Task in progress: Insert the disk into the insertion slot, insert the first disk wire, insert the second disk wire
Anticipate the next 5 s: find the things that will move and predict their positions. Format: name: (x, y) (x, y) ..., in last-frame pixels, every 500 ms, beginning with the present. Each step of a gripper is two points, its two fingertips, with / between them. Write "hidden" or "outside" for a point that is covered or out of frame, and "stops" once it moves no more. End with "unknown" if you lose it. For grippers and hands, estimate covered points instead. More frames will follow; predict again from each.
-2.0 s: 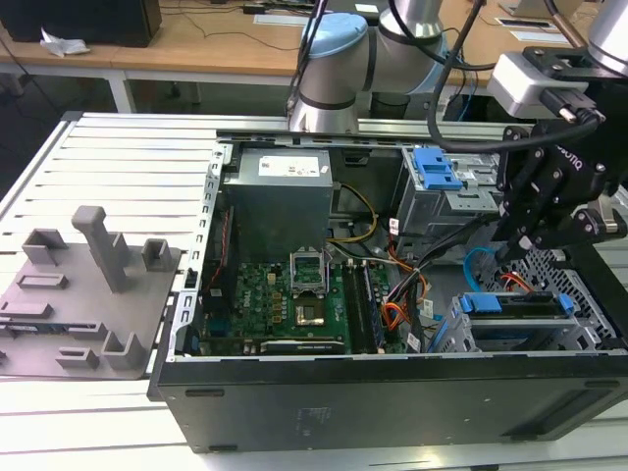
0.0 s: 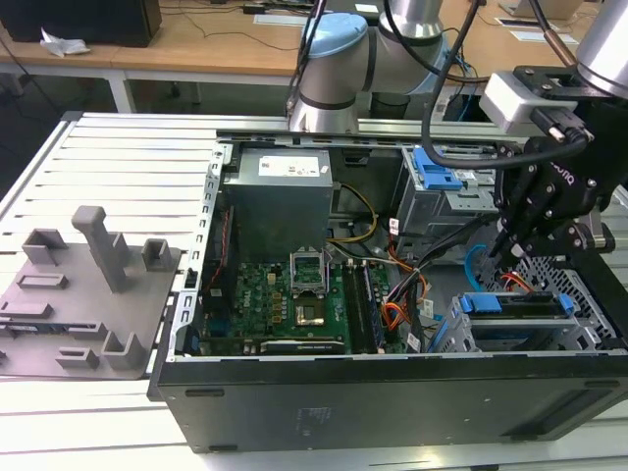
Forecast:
blue SATA cable: (473, 267) (476, 269) (479, 272) (482, 274) (485, 277) stops
gripper: (502, 251)/(505, 256) (510, 265)/(513, 271) (517, 279)/(521, 285) (519, 282)/(522, 287) stops

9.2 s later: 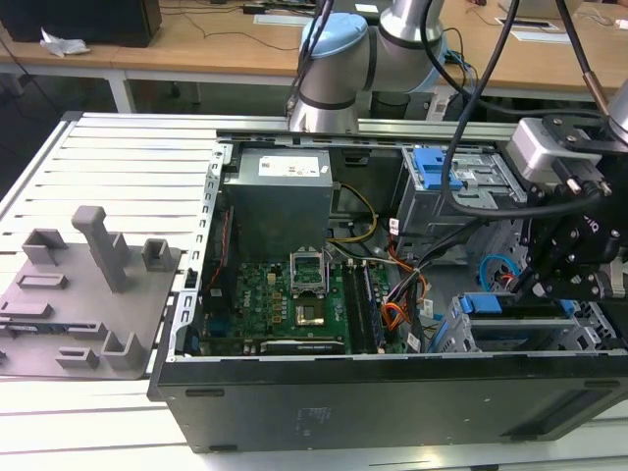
gripper: (525, 286)/(528, 291) (527, 283)/(529, 288) (525, 279)/(532, 293) (518, 276)/(525, 293) (515, 278)/(523, 295) (517, 282)/(520, 290) (517, 284)/(520, 289) (522, 277)/(525, 282) (524, 279)/(527, 284) stops

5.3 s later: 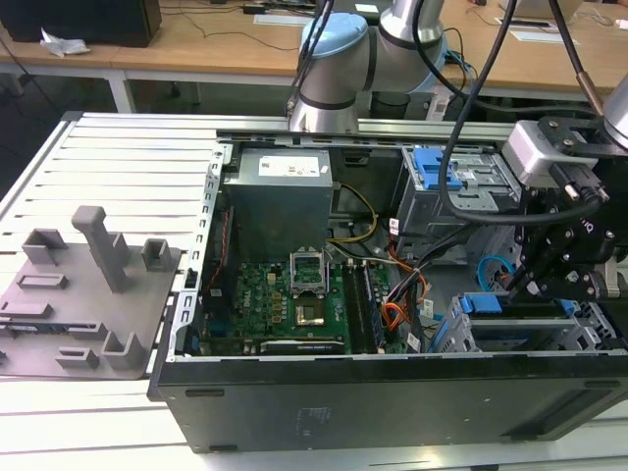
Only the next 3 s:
gripper: (519, 283)/(522, 289) (517, 286)/(520, 291) (517, 287)/(519, 292) (515, 284)/(521, 295) (522, 275)/(527, 286) (533, 265)/(534, 268) (529, 263)/(529, 264)

